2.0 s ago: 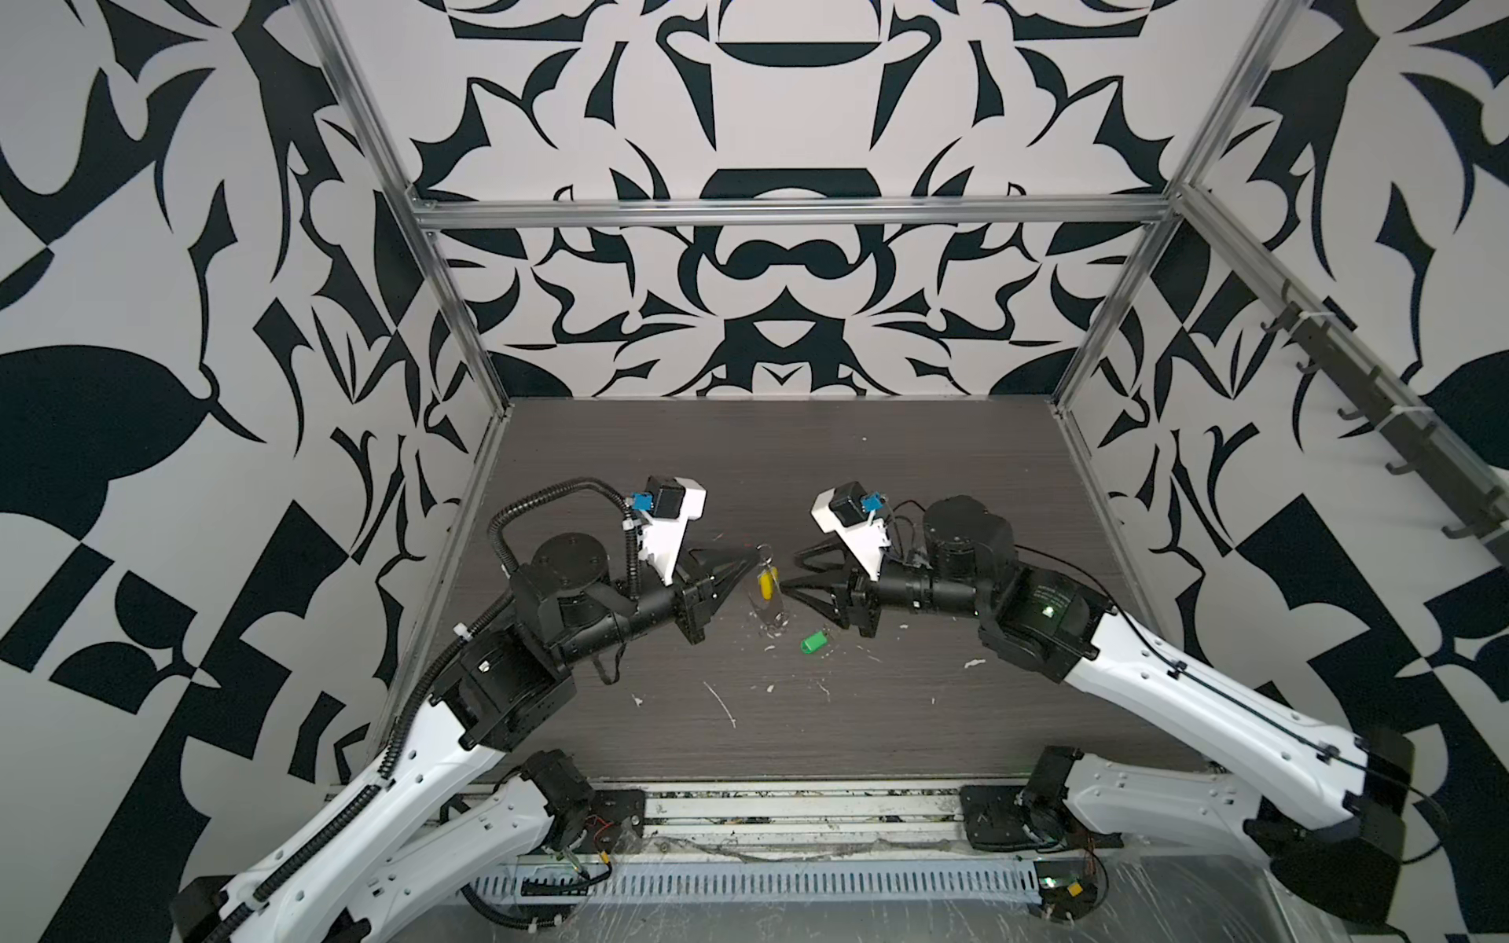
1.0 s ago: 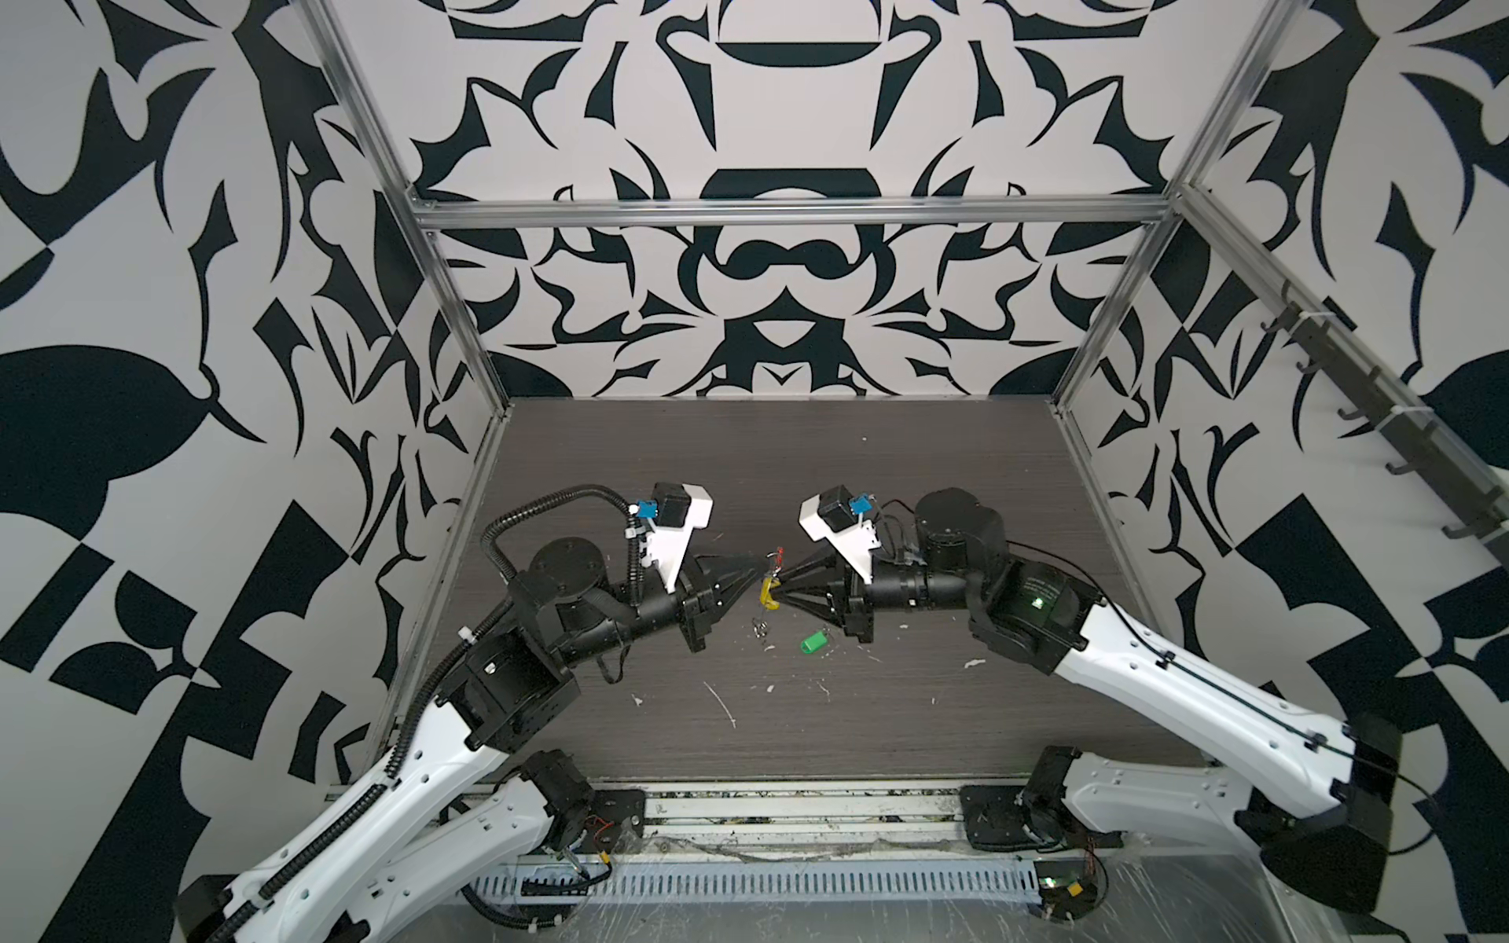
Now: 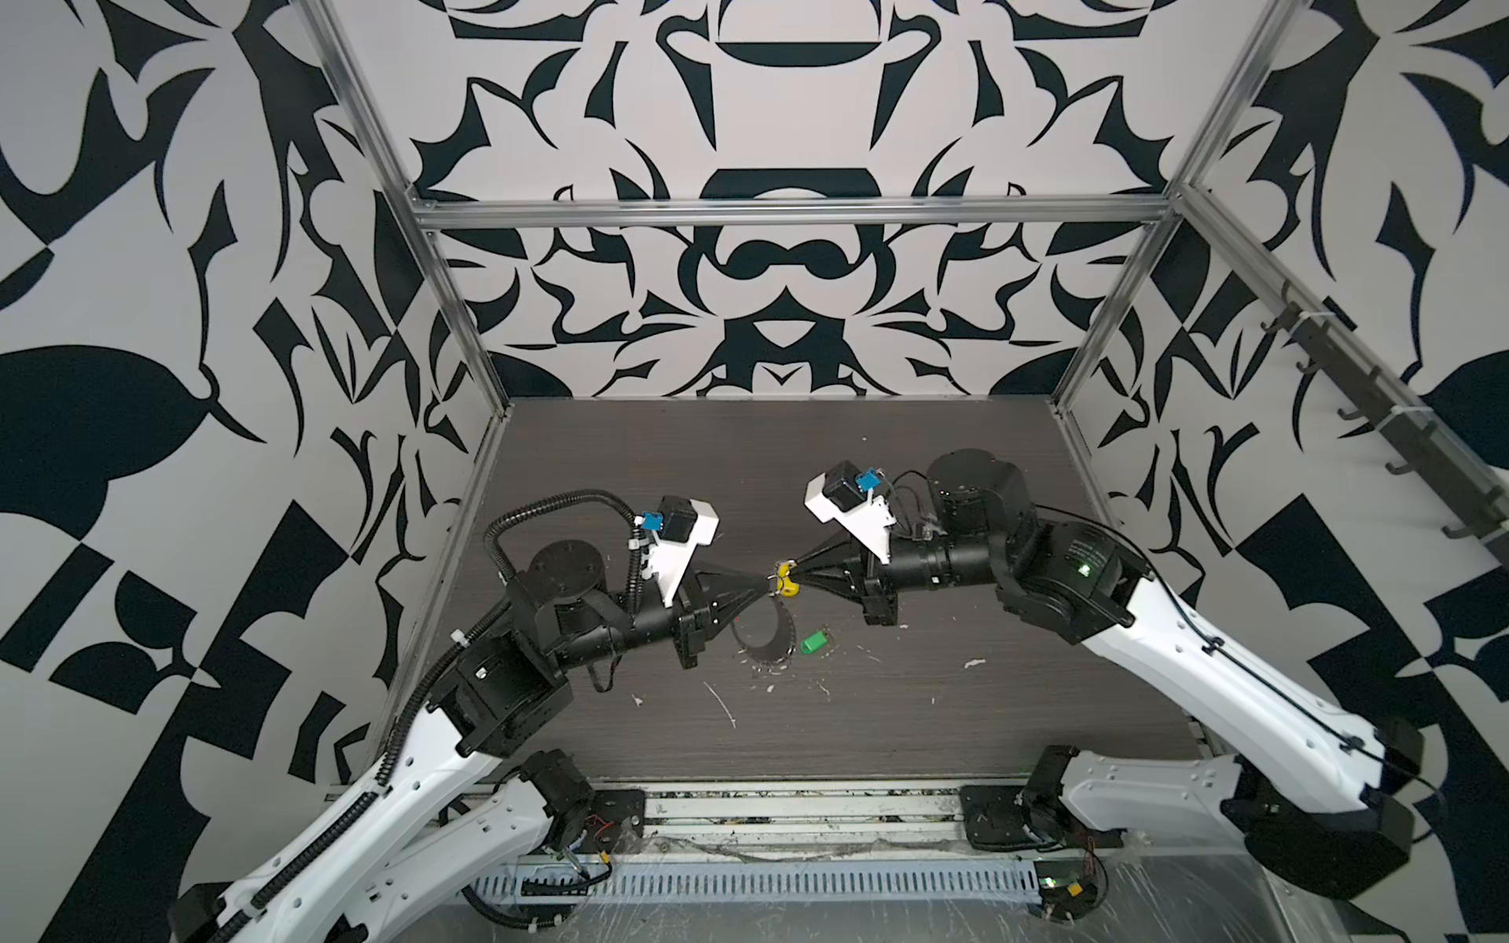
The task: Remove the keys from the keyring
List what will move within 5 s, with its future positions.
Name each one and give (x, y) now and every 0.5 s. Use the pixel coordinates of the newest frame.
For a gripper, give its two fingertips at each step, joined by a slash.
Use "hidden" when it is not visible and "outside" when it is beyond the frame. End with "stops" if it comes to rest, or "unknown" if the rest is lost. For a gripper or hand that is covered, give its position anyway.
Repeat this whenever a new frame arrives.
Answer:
yellow-capped key: (785, 580) (783, 589) (783, 599) (780, 605) (779, 608) (784, 602) (788, 616) stops
red-capped key: (773, 580) (766, 585) (771, 606) (763, 620) (767, 599) (760, 585) (765, 600) (778, 624) (774, 632) (770, 631) (779, 623)
robot's right gripper: (791, 573)/(792, 571) (788, 583)/(788, 582) (787, 592)/(787, 591) (784, 600)/(784, 598) (785, 601)/(785, 600) (795, 605)/(798, 581) (786, 580)/(785, 545) (775, 616)/(768, 585) (774, 615)/(771, 596) stops

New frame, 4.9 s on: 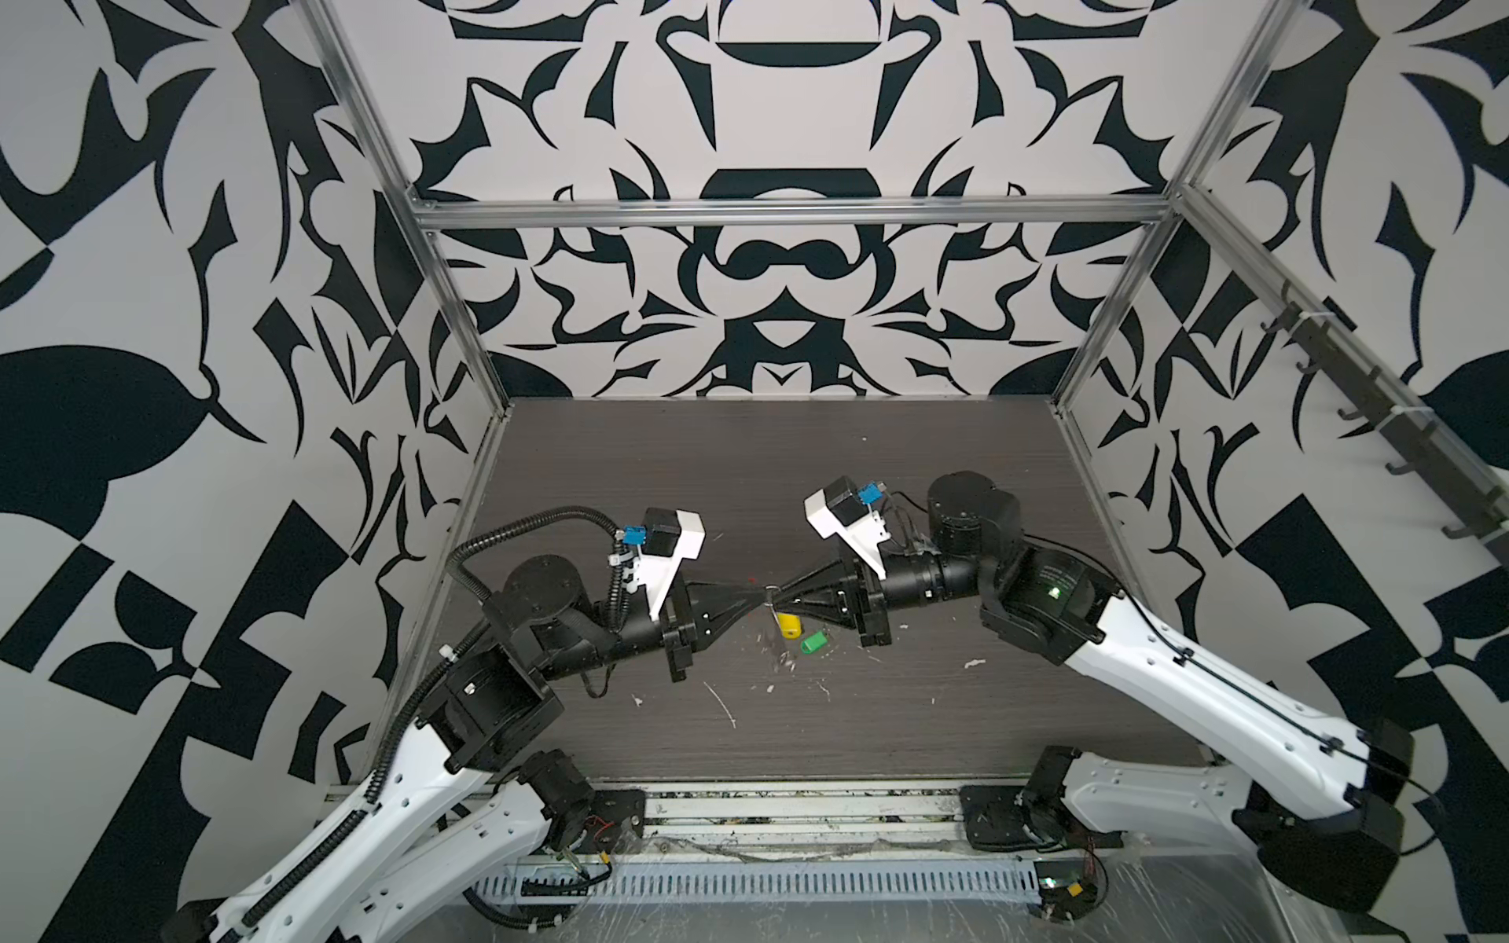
large metal keyring: (778, 632) (788, 644) (800, 656) (795, 655) (785, 639) (780, 620) (775, 618) stops
yellow-capped key: (788, 622) (811, 636) (824, 643) (823, 641) (785, 622) (792, 599) (793, 610) (784, 614) (781, 601) (787, 611) (788, 615)
red-capped key: (776, 620) (791, 633) (801, 645) (797, 644) (790, 613) (785, 578) (778, 584) (775, 584) (763, 564) (756, 567) (750, 571)
robot's left gripper: (765, 592)/(766, 593) (775, 576)/(787, 602) (793, 602)/(800, 620) (799, 613)/(801, 619) (786, 599)/(787, 600) (779, 576)/(780, 577) stops
robot's right gripper: (774, 603)/(774, 601) (797, 616)/(798, 614) (805, 630)/(805, 628) (804, 625)/(803, 624) (795, 618)/(795, 601) (786, 605)/(787, 593) (781, 595)/(781, 593) (774, 614)/(776, 602) (787, 586)/(789, 559) (774, 601)/(774, 585) (775, 602)/(775, 590)

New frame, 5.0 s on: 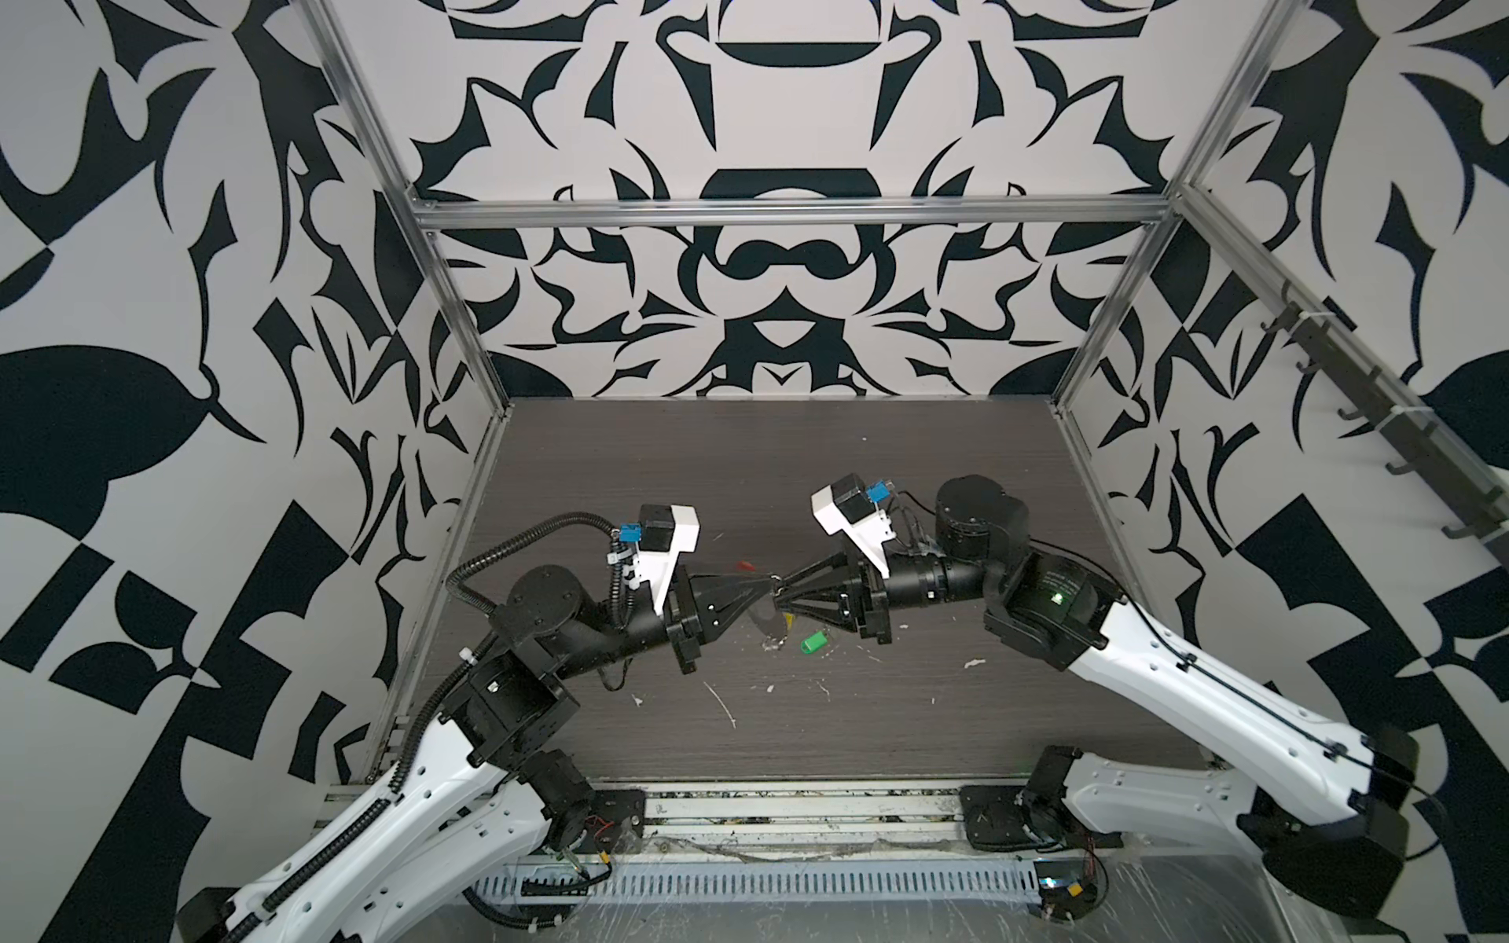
large metal keyring: (769, 613) (769, 615) (777, 634) (790, 651) (799, 655) (804, 657) (804, 654) (785, 636) (780, 620) (779, 623) (783, 635)
yellow-capped key: (788, 615) (783, 613) (789, 626) (800, 637) (804, 644) (804, 641) (804, 637) (793, 618) (780, 602) (781, 602) (784, 615)
red-capped key: (750, 571) (759, 561) (788, 602) (799, 635) (797, 641) (799, 641) (799, 637) (784, 618) (784, 590) (780, 593) (781, 610)
robot's left gripper: (770, 578)/(770, 580) (770, 579)/(770, 580) (766, 568)/(778, 593) (785, 588)/(793, 606) (791, 611)/(796, 622) (797, 615)/(797, 617) (798, 611)/(798, 612) (786, 595)/(786, 596) (779, 573)/(779, 574) (778, 575)/(778, 576) (782, 588)/(783, 589)
robot's right gripper: (775, 602)/(775, 590) (780, 594)/(780, 591) (782, 600)/(782, 600) (796, 613)/(796, 613) (801, 624)/(801, 623) (801, 625)/(801, 625) (798, 621)/(798, 620) (809, 608)/(814, 580) (790, 604)/(796, 572) (787, 604)/(793, 572) (782, 605)/(783, 578)

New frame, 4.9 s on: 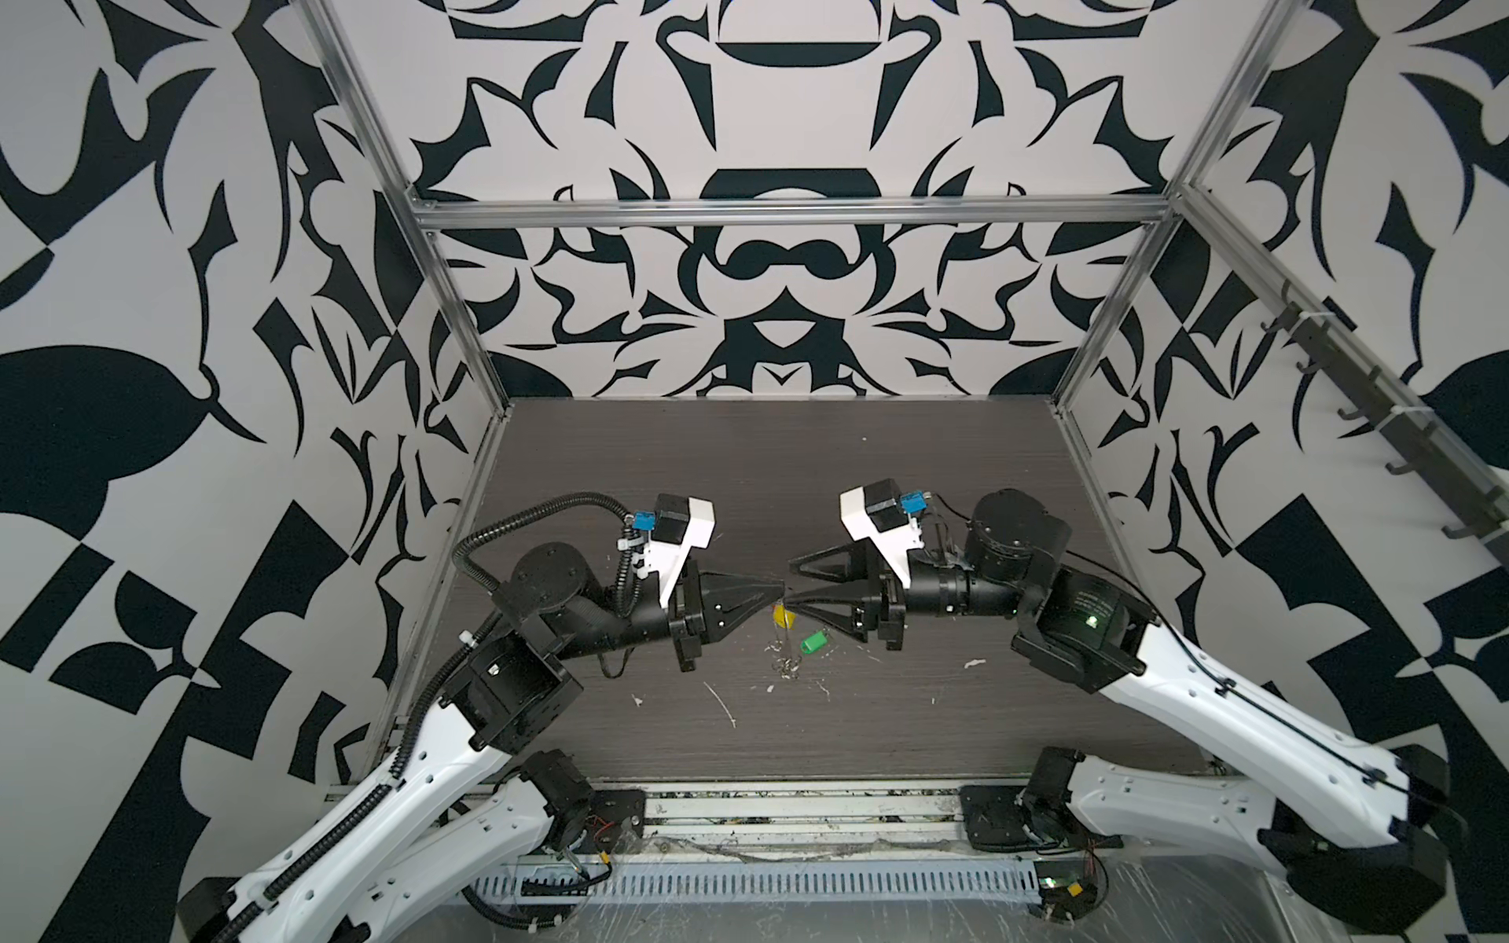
yellow-capped key: (783, 613) (790, 622) (788, 624) (790, 631) (794, 637) (799, 640) (804, 642) (804, 637) (797, 620) (790, 606) (788, 601)
red-capped key: (780, 606) (785, 625) (785, 626) (785, 631) (787, 635) (793, 639) (798, 642) (795, 628) (780, 590) (768, 565) (769, 564)
robot's left gripper: (783, 587)/(783, 588) (781, 589)/(781, 591) (780, 590)/(781, 591) (779, 588)/(780, 589) (776, 575)/(786, 603) (791, 609)/(796, 624) (795, 615)/(796, 620) (798, 617)/(799, 618) (791, 601)/(791, 602) (781, 586)/(781, 587) (779, 582)/(779, 583)
robot's right gripper: (785, 600)/(787, 567) (784, 606)/(783, 594) (782, 607)/(781, 597) (781, 605)/(781, 604) (788, 614)/(788, 613) (796, 618)/(796, 618) (801, 622)/(801, 622) (801, 625)/(801, 625) (796, 634)/(798, 608) (788, 621)/(790, 598) (807, 611)/(810, 584)

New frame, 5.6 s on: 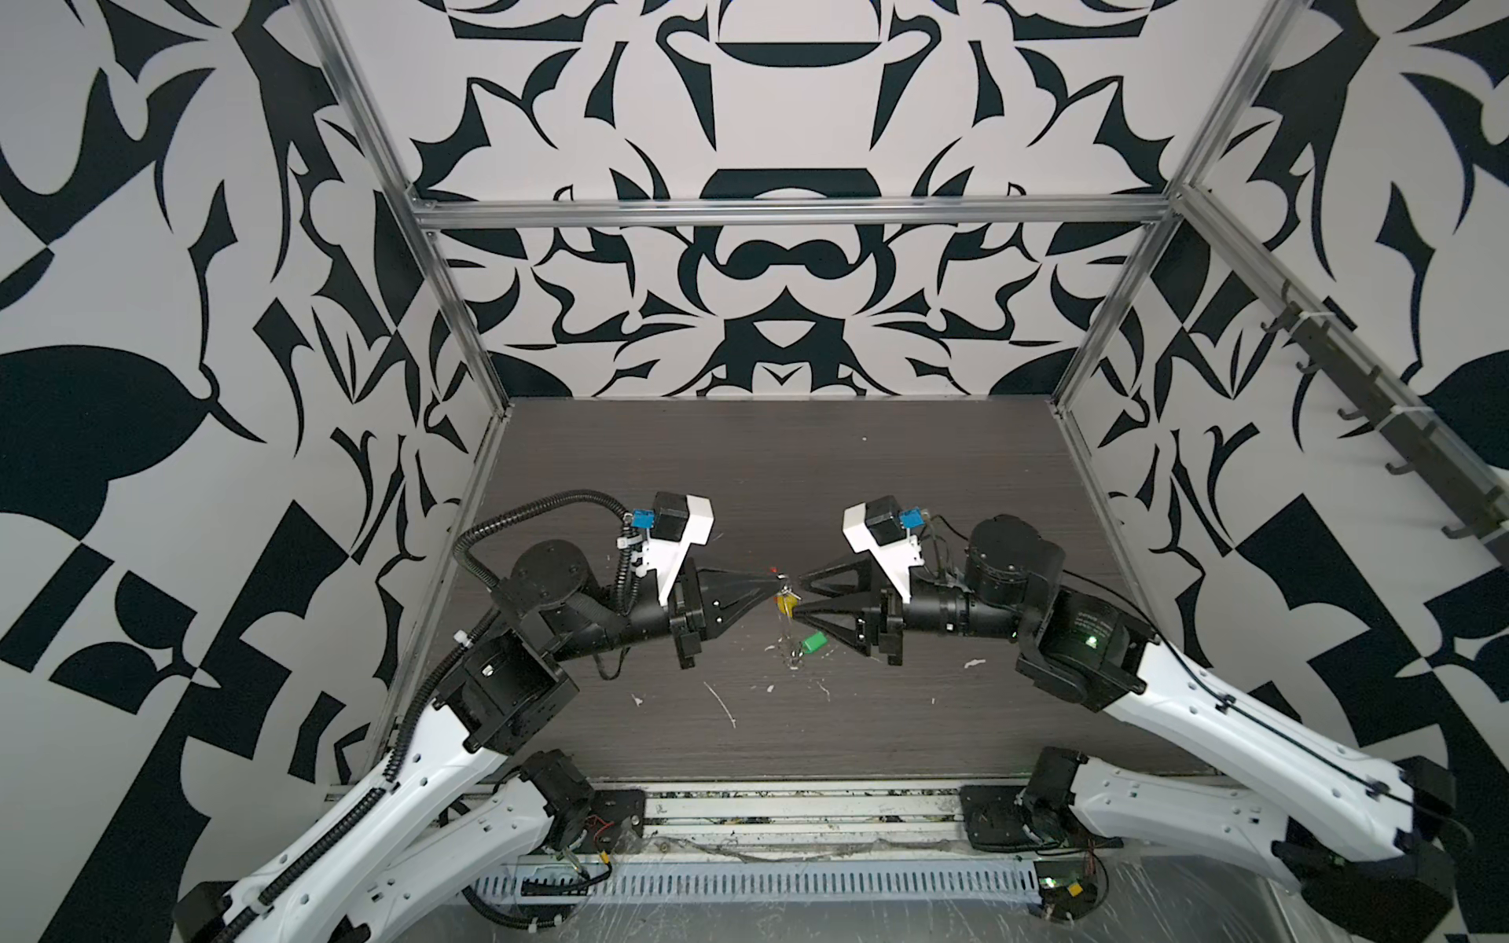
large metal keyring: (790, 622) (783, 618) (776, 622) (780, 634) (780, 644) (782, 648) stops
yellow-capped key: (788, 601) (776, 601) (773, 608) (780, 611) (784, 622) (787, 632) (789, 634) (795, 638) stops
red-capped key: (778, 575) (778, 568) (773, 573) (776, 585) (782, 598) (785, 601) (785, 618) (789, 630) stops
robot's left gripper: (779, 582)/(779, 583) (780, 579)/(781, 581) (778, 582)/(779, 584) (778, 592)/(778, 593) (781, 604)/(781, 606) (784, 609)/(785, 610) (783, 608)/(784, 609) (771, 581)/(780, 615) (785, 591)/(793, 615) (792, 607)/(796, 619) (795, 614)/(796, 615)
robot's right gripper: (793, 611)/(798, 583) (781, 606)/(782, 596) (778, 612)/(778, 610) (795, 627)/(800, 601) (799, 612)/(802, 577) (789, 629)/(784, 599) (789, 617)/(788, 611) stops

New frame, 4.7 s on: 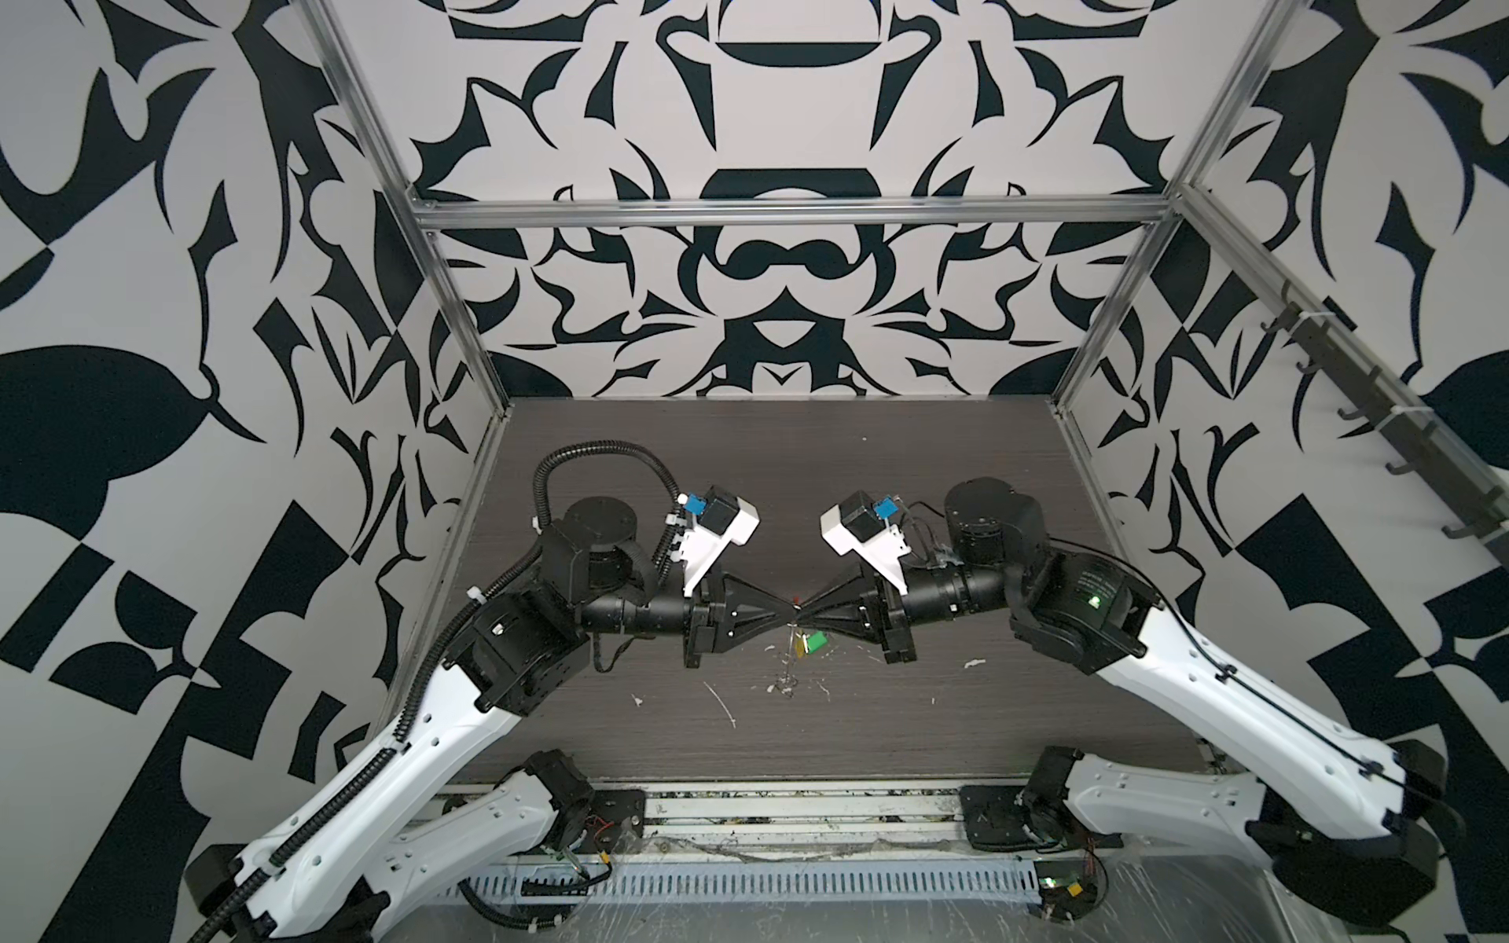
large metal keyring: (790, 653) (788, 651) (785, 645) (789, 639) (793, 636) (790, 633) (787, 630) (794, 627) (784, 626) (757, 629) (771, 618)
yellow-capped key: (804, 639) (802, 638) (800, 635) (797, 626) (795, 617) (792, 615) (793, 613) (794, 609) (789, 612) stops
red-capped key: (797, 641) (797, 637) (795, 632) (791, 625) (790, 616) (789, 613) (789, 611) (791, 607) (786, 603) (780, 599) (780, 571)
robot's left gripper: (793, 612)/(795, 617) (796, 610)/(797, 611) (795, 606)/(796, 607) (792, 600)/(793, 600) (793, 592)/(793, 593) (794, 591)/(795, 592) (797, 585)/(798, 585) (797, 584)/(798, 585) (793, 583)/(793, 584) (786, 577)/(787, 578) (759, 573)/(760, 574)
robot's right gripper: (796, 619)/(796, 618) (798, 615)/(798, 615) (796, 612)/(796, 611) (796, 609)/(797, 596) (808, 632)/(812, 600) (793, 633)/(797, 601) (786, 622)/(789, 597) (788, 607)/(788, 600) (782, 603)/(782, 601) stops

